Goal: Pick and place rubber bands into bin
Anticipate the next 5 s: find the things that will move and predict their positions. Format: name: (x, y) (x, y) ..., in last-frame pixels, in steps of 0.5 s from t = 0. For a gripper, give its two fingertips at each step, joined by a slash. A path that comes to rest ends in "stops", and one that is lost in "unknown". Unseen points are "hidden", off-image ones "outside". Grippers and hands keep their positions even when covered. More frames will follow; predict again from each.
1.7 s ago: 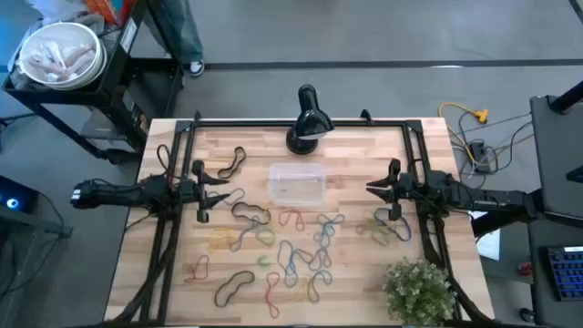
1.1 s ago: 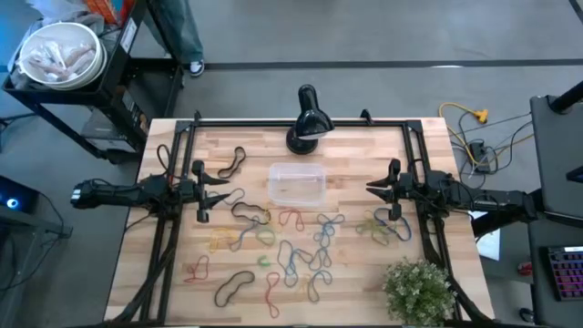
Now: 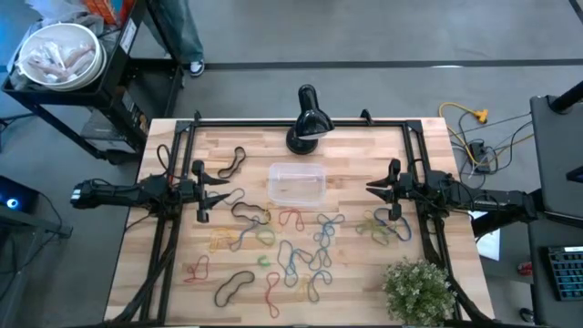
robot's left gripper: (231, 185)/(232, 195) (231, 185)/(232, 195) (231, 185)/(232, 195) (231, 184)/(231, 195) (227, 178)/(228, 188) (227, 177)/(229, 188) (231, 178)/(233, 189) (235, 175)/(238, 184) (236, 170)/(240, 179) (230, 174)/(235, 182) (227, 173)/(232, 180)

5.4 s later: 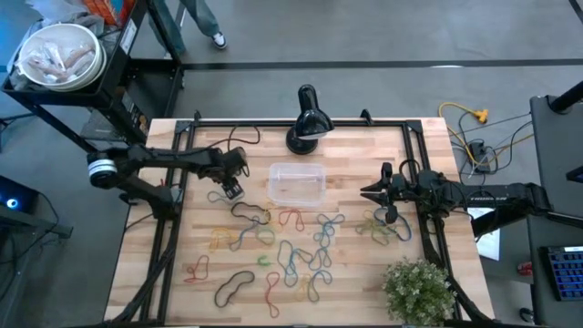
black rubber band: (232, 162) (232, 162) (233, 162) (233, 163) (233, 163) (235, 165) (243, 178) (259, 182) (278, 180) (292, 180) (298, 182)
robot's left gripper: (227, 173)/(232, 180) (229, 167)/(235, 174) (225, 169)/(230, 176) (227, 173)/(232, 179) (230, 177)/(230, 177) (230, 175)/(230, 175) (240, 171)/(240, 171) (264, 176)/(264, 176) (281, 175)/(281, 175) (289, 181)/(289, 181) (292, 178)/(292, 182)

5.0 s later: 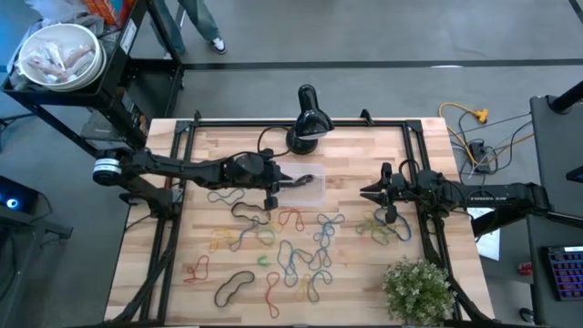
blue rubber band: (393, 224) (393, 224) (393, 224) (393, 224) (393, 224) (393, 224) (393, 224) (393, 224) (388, 221) (375, 212) (342, 206)
robot's left gripper: (292, 178)/(292, 181) (281, 182)/(282, 187) (269, 184)/(269, 190) (261, 184)/(261, 190) stops
robot's right gripper: (360, 194)/(360, 191) (360, 206)/(359, 202) (361, 202)/(361, 199) (352, 210)/(352, 207) (380, 213)/(381, 209) (385, 215)/(388, 212) (386, 212)/(388, 210) (383, 209)/(384, 206) (381, 208)/(382, 207) (366, 196)/(366, 196) (342, 189)/(342, 189)

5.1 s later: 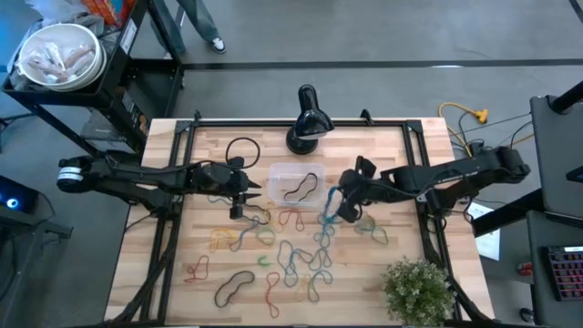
blue rubber band: (331, 204) (316, 206) (308, 200) (302, 193) (295, 186) (295, 188) (294, 190) (292, 186) stops
robot's left gripper: (261, 187)/(261, 192) (262, 186)/(262, 191) (263, 185)/(263, 191) (263, 185)/(263, 191) (263, 185)/(263, 191) (263, 185)/(263, 191) (263, 185)/(263, 191) (263, 185)/(263, 191) (248, 199)/(248, 205) stops
robot's right gripper: (338, 189)/(338, 189) (317, 189)/(317, 189) (307, 180)/(307, 180) (300, 180)/(300, 180) (298, 173)/(298, 173) (300, 178)/(300, 178) (300, 185)/(301, 183) (300, 187)/(301, 181) (301, 199)/(302, 193) (314, 214)/(314, 209) (320, 222)/(319, 218)

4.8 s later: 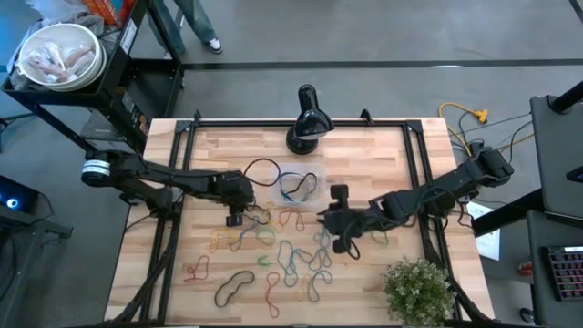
black rubber band: (251, 213) (251, 213) (253, 213) (255, 212) (265, 210) (279, 205) (291, 194) (296, 192) (298, 190) stops
yellow rubber band: (263, 214) (263, 214) (263, 219) (263, 224) (266, 230) (271, 237) stops
robot's left gripper: (247, 200)/(247, 205) (246, 201)/(246, 206) (248, 201)/(248, 201) (254, 197)/(254, 197) (268, 206)/(268, 206) (281, 196)/(281, 196) (294, 183)/(294, 183) (295, 179)/(295, 179) (292, 173)/(293, 177) (288, 172)/(290, 179) (289, 167)/(291, 174)
robot's right gripper: (318, 219)/(318, 215) (320, 223)/(320, 219) (321, 225)/(321, 221) (326, 224)/(326, 220) (334, 224)/(334, 220) stops

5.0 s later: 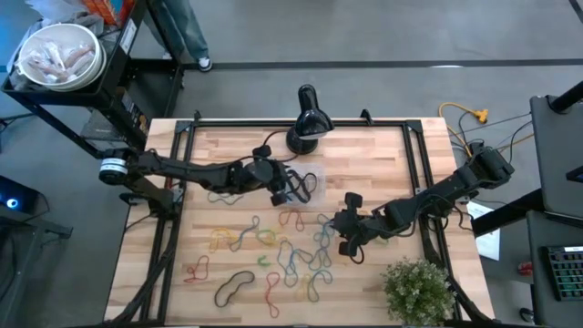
robot's left gripper: (289, 167)/(291, 174) (286, 168)/(288, 175) (274, 178)/(275, 186) (264, 181)/(266, 188) (261, 180)/(263, 188) stops
robot's right gripper: (331, 225)/(331, 221) (332, 224)/(333, 221) (355, 224)/(355, 220) (364, 218)/(364, 214) (364, 218)/(363, 214) (364, 220)/(364, 216) (364, 218)/(364, 218) (352, 217)/(352, 217) (350, 222)/(350, 222) (340, 224)/(340, 224) (341, 225)/(341, 225)

